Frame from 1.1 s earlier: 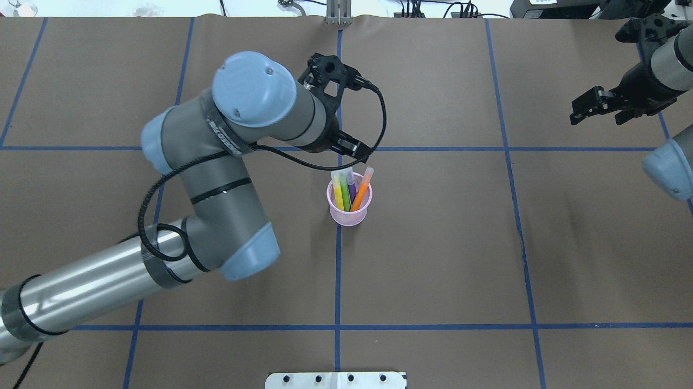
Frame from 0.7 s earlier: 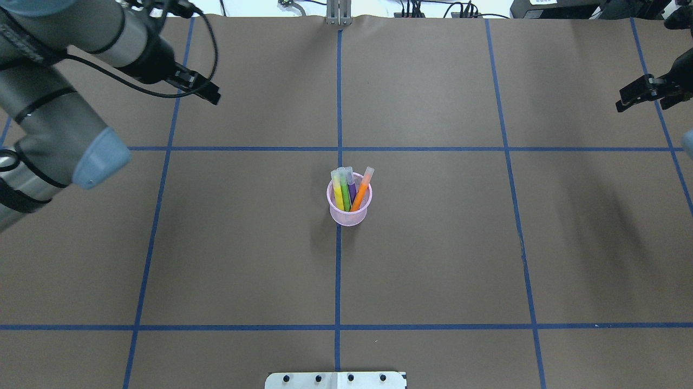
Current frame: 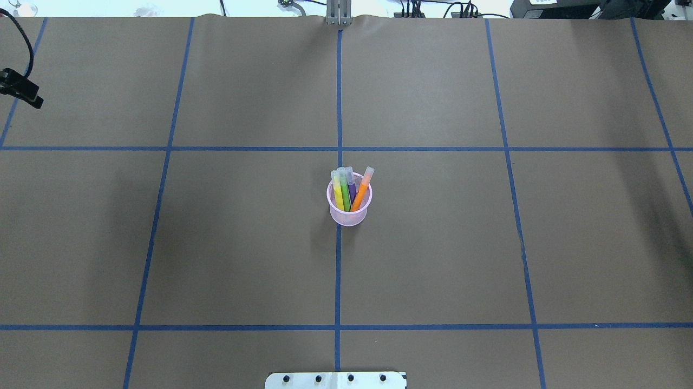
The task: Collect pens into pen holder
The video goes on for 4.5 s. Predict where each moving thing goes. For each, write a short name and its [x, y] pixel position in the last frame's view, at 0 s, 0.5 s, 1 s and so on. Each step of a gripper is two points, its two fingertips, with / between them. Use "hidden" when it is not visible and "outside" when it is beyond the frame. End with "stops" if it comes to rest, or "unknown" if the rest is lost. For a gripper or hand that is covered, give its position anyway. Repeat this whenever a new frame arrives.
robot's left gripper: outside/[39, 105] outside outside outside outside stops

